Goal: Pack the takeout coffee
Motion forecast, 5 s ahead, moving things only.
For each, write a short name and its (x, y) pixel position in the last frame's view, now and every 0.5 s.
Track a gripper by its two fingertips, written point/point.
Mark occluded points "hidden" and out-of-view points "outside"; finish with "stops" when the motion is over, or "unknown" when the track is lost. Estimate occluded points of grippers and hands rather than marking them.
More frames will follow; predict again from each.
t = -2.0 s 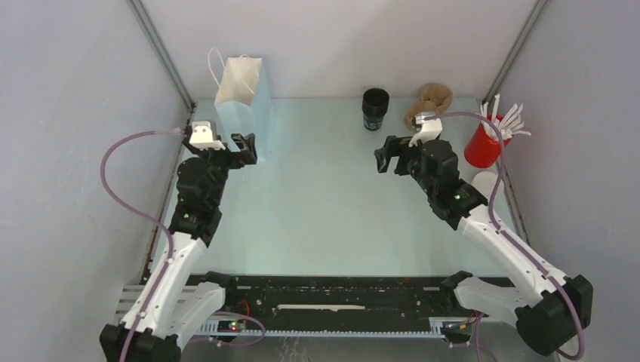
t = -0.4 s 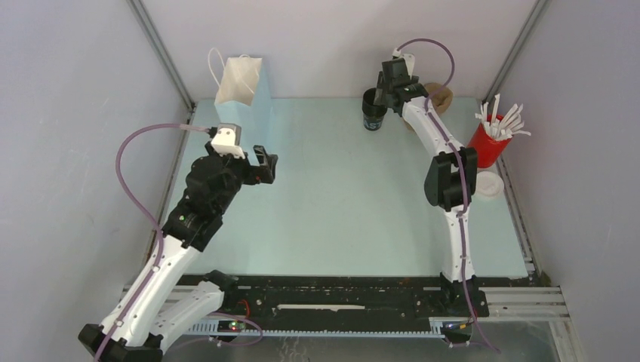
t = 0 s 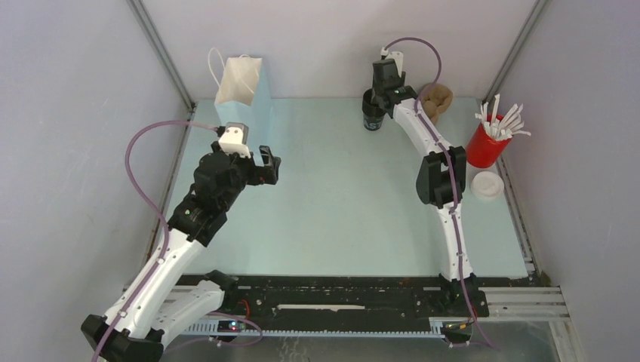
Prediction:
black coffee cup: (375, 108) (375, 108) (375, 108) (374, 108) (374, 108) (374, 108) (373, 107) (373, 106) (375, 98) (377, 89) (381, 77)
robot's right gripper: (382, 96)/(395, 97) (383, 93)/(392, 93) (384, 95)/(391, 95) (387, 95)/(390, 95) (387, 95)/(390, 95) (387, 95)/(391, 95) (389, 95)/(391, 95) (389, 95)/(389, 95) (390, 92)/(390, 92) (394, 88)/(394, 88) (399, 70)/(399, 70)

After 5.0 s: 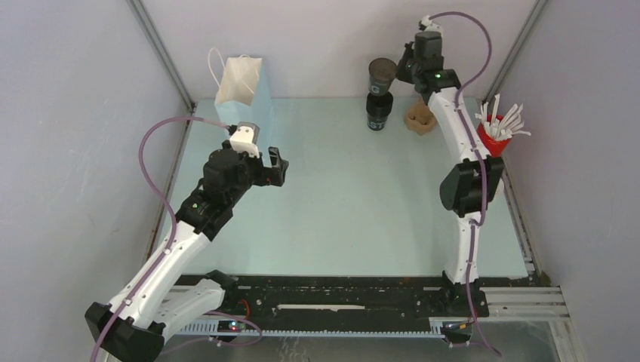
black coffee cup: (381, 77) (375, 148) (363, 220) stops
robot's left gripper: (258, 157)/(287, 162) (252, 154)/(282, 161) (255, 158)/(284, 169) (257, 160)/(286, 172) (260, 163)/(290, 177) (272, 169)/(302, 187) stops
robot's right gripper: (400, 70)/(400, 70) (376, 159)/(376, 159) (379, 214)/(379, 214) (377, 209)/(380, 209) (412, 175)/(429, 181) (469, 176)/(481, 181) (474, 179)/(480, 180) (477, 180)/(477, 180) (476, 179)/(476, 179) (480, 175)/(480, 175) (479, 174)/(479, 174)

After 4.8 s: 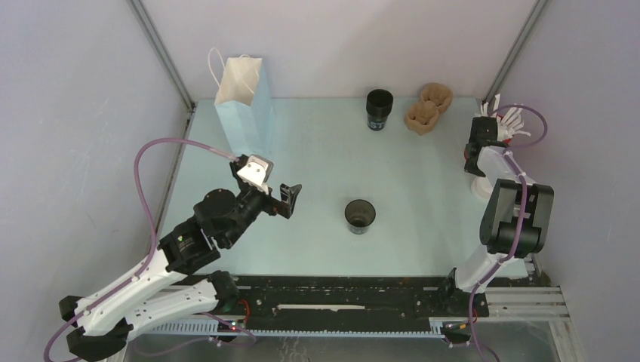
robot's left gripper: (270, 168)/(300, 184) (270, 168)/(300, 184) (270, 168)/(301, 184) (286, 168)/(316, 181) (295, 168)/(325, 181) stops
robot's right gripper: (480, 174)/(480, 174) (476, 178)/(476, 178) (470, 174)/(476, 176) (487, 190)/(494, 196) (493, 189)/(501, 195) (496, 189)/(503, 195) (496, 192)/(502, 198) stops

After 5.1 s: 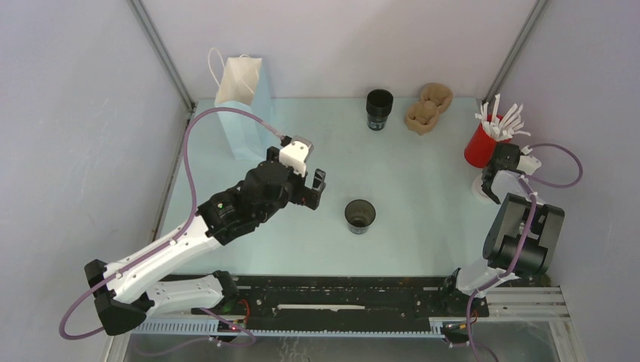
robot's right gripper: (496, 197)/(499, 200) (497, 198)/(498, 199) (487, 186)/(495, 193) (462, 169)/(483, 184) (469, 176)/(482, 187) (470, 177)/(476, 182) (471, 178)/(475, 181) (471, 176)/(476, 181) (472, 176)/(474, 179) stops

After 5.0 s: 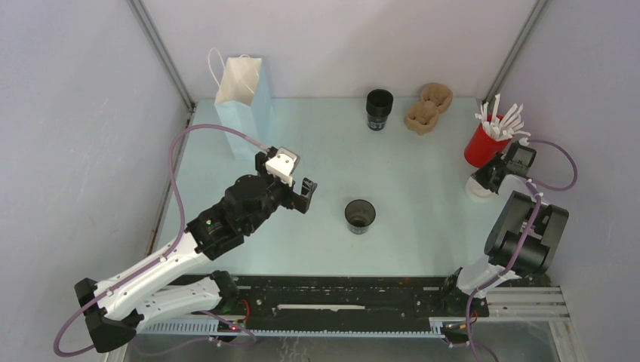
white cup lid: (481, 185) (481, 185) (479, 185) (478, 185) (478, 185) (478, 185) (478, 185) (478, 185) (477, 182) (396, 169) (334, 172)
robot's left gripper: (287, 166)/(316, 183) (287, 166)/(316, 183) (287, 166)/(316, 183) (287, 166)/(316, 183) (287, 166)/(316, 183) (287, 166)/(316, 183) (287, 166)/(316, 183) (289, 167)/(317, 184) (291, 168)/(319, 186) (306, 173)/(329, 186) (303, 173)/(314, 170)
robot's right gripper: (474, 175)/(474, 175) (470, 172)/(476, 178) (466, 175)/(471, 181) (466, 177)/(468, 179) (467, 177)/(468, 178) (470, 176)/(470, 176) (471, 176)/(471, 176) (478, 172)/(478, 172) (479, 169)/(479, 169) (386, 161)/(386, 161) (338, 169)/(338, 169)

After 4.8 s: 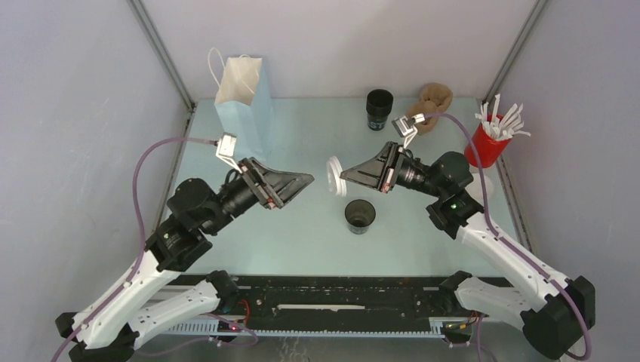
white cup lid: (336, 176) (329, 165) (329, 168) (328, 167) (333, 176) (345, 193) (356, 209) (357, 210) stops
robot's left gripper: (302, 174)/(314, 175) (312, 173)/(325, 167) (316, 168)/(328, 164) (319, 168)/(331, 164) (318, 168)/(329, 164) (334, 176)/(357, 178) (348, 200)/(370, 212) (349, 199)/(370, 211) stops
robot's right gripper: (341, 173)/(341, 173) (337, 164)/(337, 164) (335, 165)/(335, 165) (333, 166)/(333, 166) (334, 166)/(333, 166) (394, 164)/(407, 165) (417, 182)/(438, 187) (413, 183)/(433, 187) stops

